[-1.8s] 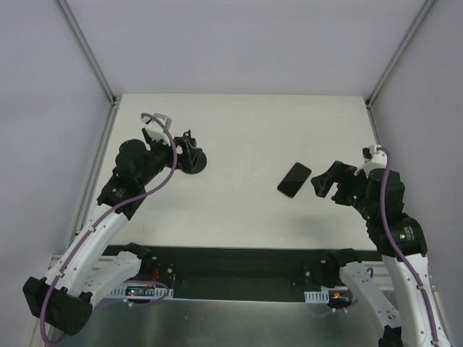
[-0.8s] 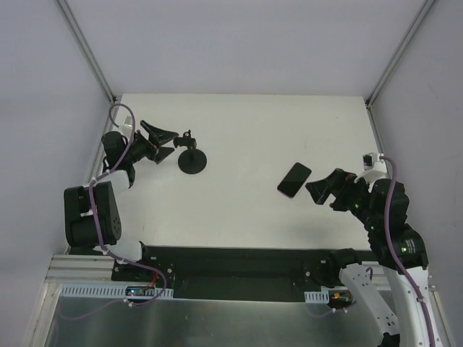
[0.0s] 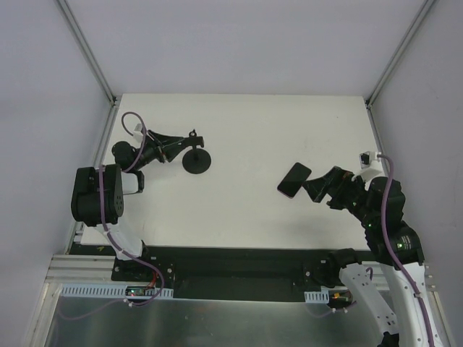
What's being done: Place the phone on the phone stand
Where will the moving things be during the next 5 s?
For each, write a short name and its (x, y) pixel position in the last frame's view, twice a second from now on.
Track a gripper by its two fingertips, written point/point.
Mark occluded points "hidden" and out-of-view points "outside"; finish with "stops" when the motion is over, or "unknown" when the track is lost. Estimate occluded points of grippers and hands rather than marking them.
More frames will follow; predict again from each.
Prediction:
black round-base phone stand: (195, 155) (196, 170) (196, 179) stops
robot's left gripper: (185, 144)/(184, 138) (190, 164)/(189, 159) (187, 179)/(188, 164) (171, 158)/(181, 146) (173, 142)/(186, 133) (170, 143)/(184, 136) (172, 146)/(185, 139) (172, 146)/(185, 139) (173, 148)/(185, 140) (172, 148)/(184, 140) (176, 148)/(189, 143)
robot's right gripper: (304, 182)/(325, 186) (302, 179)/(323, 186) (283, 187)/(308, 192) (289, 173)/(315, 179) (282, 170)/(304, 179) (279, 175)/(301, 183) (280, 179)/(302, 189) (282, 180)/(301, 189) (284, 181)/(299, 188) (284, 181)/(299, 188) (278, 187)/(294, 192)

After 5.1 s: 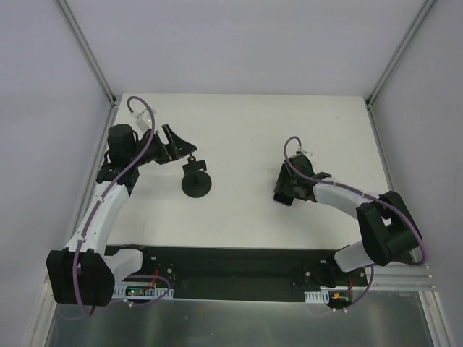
black phone with purple edge: (287, 186) (290, 187) (294, 186) (289, 185) (283, 188) (217, 175) (167, 174) (164, 181) (190, 186) (223, 202) (235, 203)
black round-base phone stand: (196, 179) (196, 179) (196, 179) (196, 179) (196, 179) (196, 179) (196, 179) (196, 179) (206, 187) (215, 197) (218, 204)
robot's left gripper: (182, 149)/(196, 146) (217, 155)/(230, 160) (255, 171)/(273, 175) (282, 178)/(293, 181) (288, 178)/(289, 178) (225, 158)/(226, 159) (164, 167)/(165, 168) (161, 175)/(162, 176) (188, 179)/(189, 180) (222, 195)/(222, 197) (239, 204)/(239, 206)
robot's right gripper: (278, 188)/(294, 193) (282, 193)/(298, 197) (284, 191)/(300, 193) (281, 190)/(295, 188) (275, 197)/(292, 191) (259, 196)/(276, 187) (207, 175)/(216, 170) (202, 163)/(206, 160) (216, 169)/(217, 168) (229, 178)/(229, 178) (229, 183)/(229, 182)

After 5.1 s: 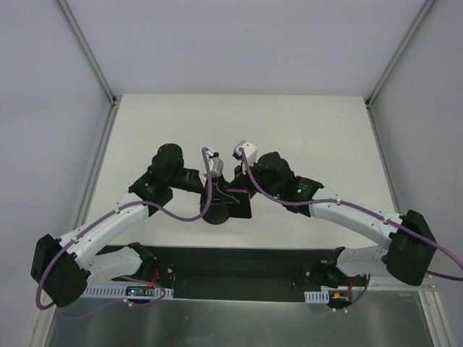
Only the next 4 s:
black phone with purple edge: (238, 203) (236, 197) (232, 195) (226, 189) (214, 180) (205, 174) hidden hidden (124, 156)
black round-base phone stand: (219, 206) (221, 206) (221, 206) (219, 202) (213, 196) (204, 189) (169, 184) (132, 181) (129, 180)
robot's left gripper: (241, 199)/(240, 201) (238, 190)/(237, 191) (234, 188)/(234, 189) (226, 182)/(227, 183) (212, 167)/(213, 167) (202, 167)/(203, 168) (176, 163)/(177, 163) (128, 156)/(129, 156) (108, 157)/(136, 155)
robot's right gripper: (229, 185)/(229, 184) (232, 186)/(233, 186) (232, 187)/(232, 186) (233, 181)/(233, 180) (214, 188)/(218, 187) (233, 206)/(257, 195) (235, 211)/(256, 199) (240, 214)/(260, 199) (241, 215)/(260, 200)

